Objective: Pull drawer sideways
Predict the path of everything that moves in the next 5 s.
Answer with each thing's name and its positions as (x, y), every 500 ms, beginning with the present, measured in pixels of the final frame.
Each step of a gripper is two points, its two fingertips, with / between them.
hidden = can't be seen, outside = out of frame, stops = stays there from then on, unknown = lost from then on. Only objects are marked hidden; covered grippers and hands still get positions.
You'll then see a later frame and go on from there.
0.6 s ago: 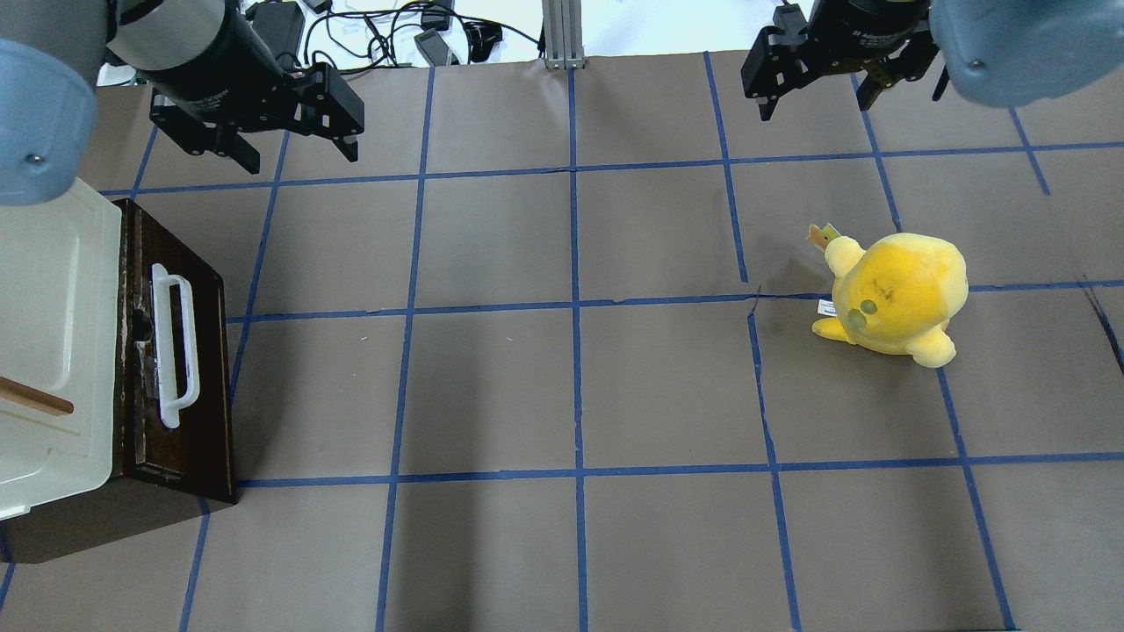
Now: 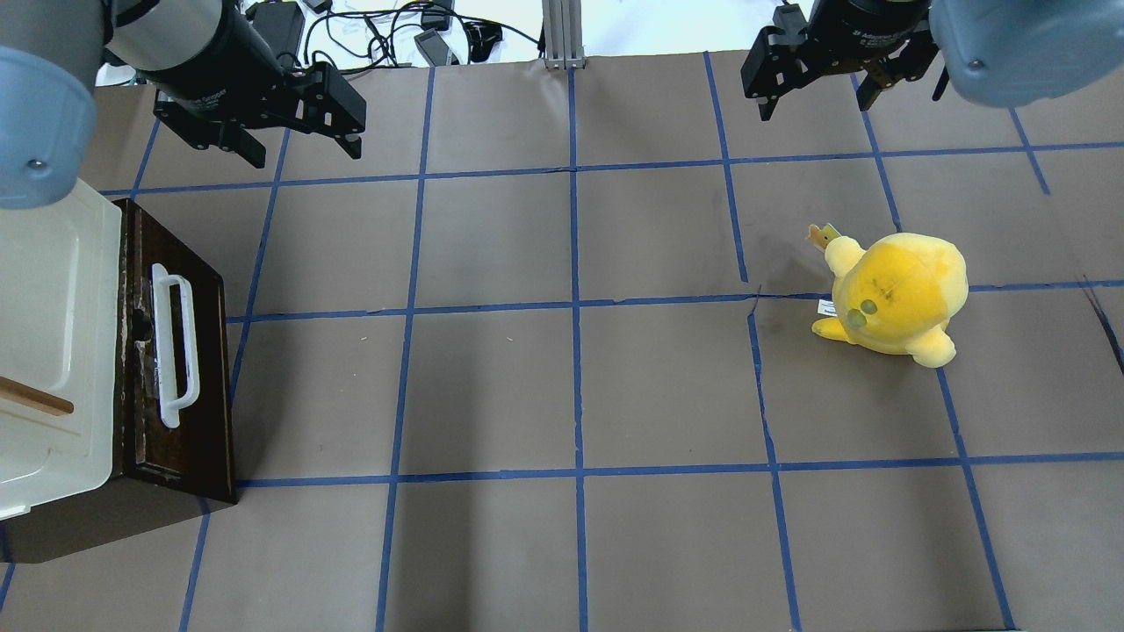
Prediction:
dark wooden drawer with white handle: (104, 351) (104, 351) (104, 351) (104, 351) (104, 351) (104, 351) (106, 351) (107, 351) (112, 351) (123, 349) (137, 348)
robot's left gripper: (267, 161)/(354, 151) (280, 188)/(365, 176) (279, 292)/(361, 276) (219, 351)/(298, 355) (161, 321)/(230, 350) (155, 321)/(218, 352) (162, 331)/(204, 352) (173, 337)/(188, 344) (178, 334)/(192, 341) (194, 327)/(208, 335) (208, 325)/(221, 332)

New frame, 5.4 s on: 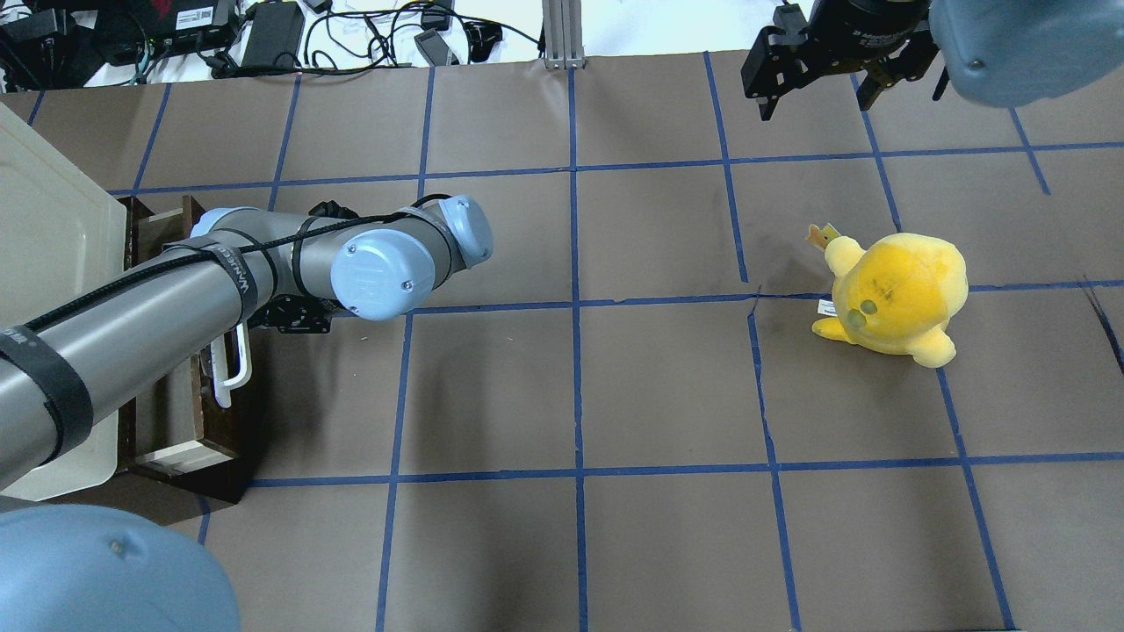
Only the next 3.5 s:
dark wooden drawer with white handle: (155, 346) (171, 344) (188, 343) (195, 342) stops
robot's left gripper: (223, 315)/(237, 323) (237, 313)/(250, 321) (258, 310)/(270, 318) (262, 306)/(276, 315) (260, 271)/(320, 294) (267, 257)/(356, 266) (265, 230)/(360, 222) (259, 199)/(352, 187)

